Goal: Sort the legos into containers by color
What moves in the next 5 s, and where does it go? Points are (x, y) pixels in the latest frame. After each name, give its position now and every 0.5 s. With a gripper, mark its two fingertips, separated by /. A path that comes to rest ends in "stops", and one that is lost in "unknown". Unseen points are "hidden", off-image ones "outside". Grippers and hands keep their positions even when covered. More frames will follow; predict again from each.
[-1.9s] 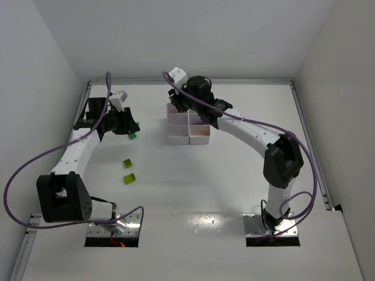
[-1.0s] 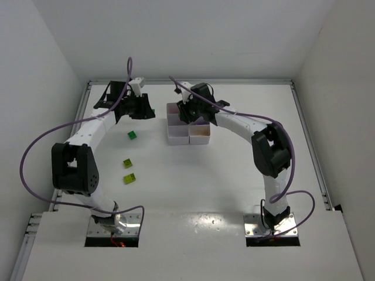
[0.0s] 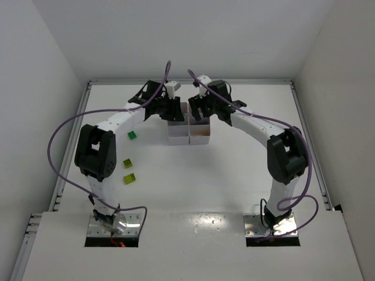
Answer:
dark green square lego brick: (132, 135) (132, 135) (132, 135) (132, 135) (132, 135) (132, 136) hidden hidden hidden (178, 124) hidden
robot's left gripper: (178, 118)/(183, 119) (176, 118)/(184, 119) (164, 104)/(176, 108) (129, 131)/(140, 135) (129, 131)/(138, 137) (132, 133)/(137, 137) (159, 106)/(165, 110) (180, 117)/(186, 120) (179, 117)/(185, 119) (175, 112)/(189, 115) (98, 100)/(118, 96)
robot's right gripper: (193, 114)/(207, 105) (199, 111)/(213, 103) (198, 112)/(212, 104) (193, 116)/(206, 108) (193, 118)/(206, 109) (194, 118)/(206, 109) (203, 114)/(217, 109) (210, 109)/(226, 108) (212, 110)/(227, 109) (205, 116)/(219, 110) (163, 146)/(170, 130)

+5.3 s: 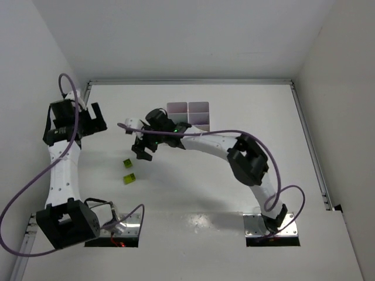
long lime lego brick: (129, 179) (129, 179) (129, 179) (129, 179) (129, 179) (129, 179) (129, 179) (129, 179) (131, 168) (134, 149) (134, 148)
robot's left gripper: (84, 129)/(106, 123) (85, 144)/(106, 143) (85, 146)/(104, 144) (85, 146)/(104, 144) (98, 150)/(113, 154) (120, 164)/(127, 177) (122, 173)/(127, 184) (128, 175)/(131, 184) (130, 176)/(132, 181) (131, 147)/(136, 151) (132, 148)/(136, 151)
robot's right gripper: (138, 157)/(142, 140) (129, 167)/(128, 150) (125, 171)/(123, 159) (125, 168)/(124, 160) (139, 167)/(139, 161) (170, 116)/(173, 111) (181, 122)/(184, 117) (185, 118)/(188, 114) (186, 118)/(190, 113) (177, 131)/(180, 126) (175, 130)/(179, 126)

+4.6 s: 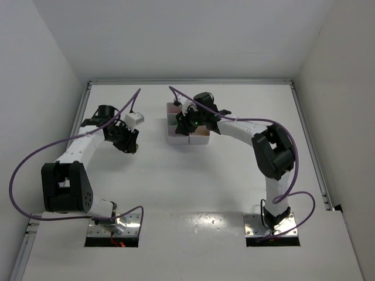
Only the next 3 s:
long lime lego brick: (134, 148) (134, 148) (142, 137) (164, 133) (180, 130) hidden (181, 133)
robot's left gripper: (131, 147)/(136, 151) (132, 147)/(136, 151) (139, 138)/(144, 141) (171, 133)/(175, 136) (179, 128)/(183, 132) (177, 128)/(185, 135) (169, 109)/(183, 118)
robot's right gripper: (177, 131)/(180, 127) (173, 131)/(178, 125) (173, 127)/(180, 118) (217, 101)/(231, 94) (232, 104)/(247, 99) (234, 104)/(249, 100) (234, 106)/(249, 101)

